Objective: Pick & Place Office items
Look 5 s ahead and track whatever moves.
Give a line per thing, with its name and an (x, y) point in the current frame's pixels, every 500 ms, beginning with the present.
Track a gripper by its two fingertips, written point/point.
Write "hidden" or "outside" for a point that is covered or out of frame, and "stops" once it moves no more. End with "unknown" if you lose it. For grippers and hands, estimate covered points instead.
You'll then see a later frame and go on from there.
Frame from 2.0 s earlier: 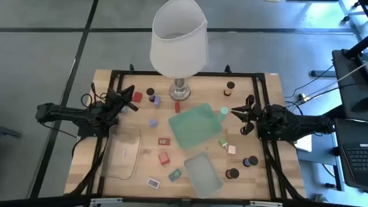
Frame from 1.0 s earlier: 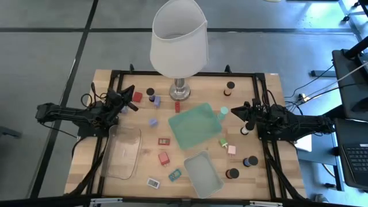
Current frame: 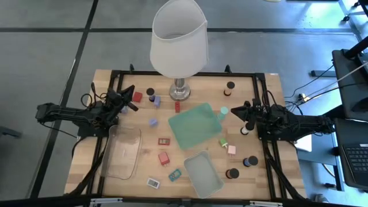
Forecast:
robot's left gripper: (134, 86)/(134, 86) (135, 87)/(135, 87) (140, 93)/(140, 94) stops
robot's right gripper: (231, 111)/(231, 109) (231, 109)/(231, 108) (231, 108)/(232, 106) (232, 105)/(233, 104) (234, 101)/(236, 97) (239, 96)/(242, 88) (232, 88)/(240, 84) (221, 87)/(232, 81) (226, 79)/(238, 77) (223, 84)/(234, 81) (223, 86)/(234, 83)

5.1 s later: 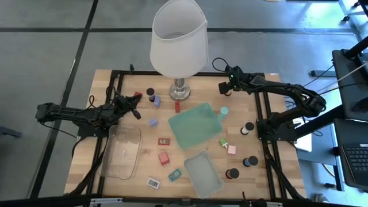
orange bottle with black cap: (229, 89) (229, 89) (214, 87) (206, 100) (202, 112) stops
robot's right gripper: (223, 86)/(234, 83) (226, 85)/(232, 83) (214, 81)/(219, 77) (200, 107)/(204, 101) (199, 112)/(203, 107) (199, 112)/(204, 106) (199, 113)/(203, 107) (198, 111)/(204, 104) (217, 109)/(224, 101) (221, 114)/(229, 106) (220, 112)/(229, 103)

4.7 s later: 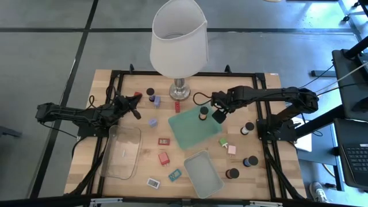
mint green bottle: hidden (223, 114) hidden hidden hidden hidden hidden hidden hidden hidden (212, 124)
robot's right gripper: (220, 114)/(229, 105) (219, 111)/(228, 103) (220, 114)/(229, 106) (222, 112)/(227, 108) (219, 107)/(225, 101) (213, 122)/(218, 116) (210, 125)/(215, 119) (209, 125)/(214, 119) (208, 123)/(215, 114) (221, 130)/(226, 118) (237, 129)/(241, 117)

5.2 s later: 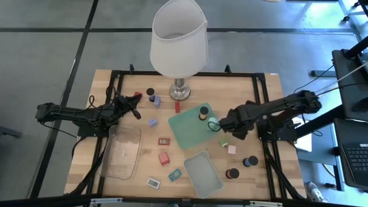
robot's right gripper: (244, 126)/(249, 115) (241, 116)/(251, 110) (236, 116)/(248, 113) (241, 121)/(254, 120) (241, 125)/(256, 124) (242, 129)/(256, 128) (241, 127)/(255, 126) (243, 127)/(254, 125) (241, 124)/(249, 123) (219, 108)/(227, 105) (198, 109)/(204, 102)

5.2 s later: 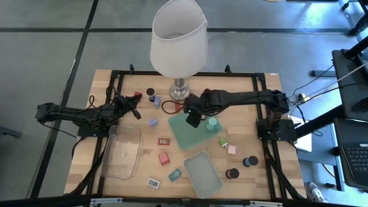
robot's right gripper: (194, 112)/(198, 105) (193, 116)/(195, 109) (192, 119)/(194, 111) (192, 119)/(194, 112) (191, 118)/(194, 108) (198, 116)/(205, 107) (218, 145)/(228, 140) (238, 164)/(249, 161) (247, 160)/(261, 158) (246, 158)/(259, 156) (245, 160)/(256, 158)

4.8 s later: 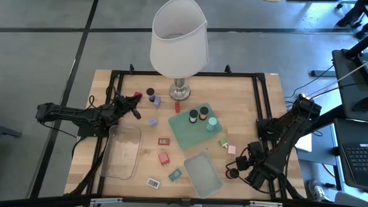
blue bottle with black cap: hidden hidden (233, 144) (214, 124) hidden hidden hidden hidden hidden (201, 127) (201, 127)
robot's right gripper: (245, 160)/(258, 157) (245, 162)/(253, 161) (234, 145)/(242, 143) (213, 125)/(221, 120) (200, 125)/(206, 120) (199, 130)/(204, 123) (199, 128)/(204, 122) (199, 129)/(204, 122) (200, 122)/(206, 113) (200, 113)/(206, 101) (212, 103)/(218, 91)

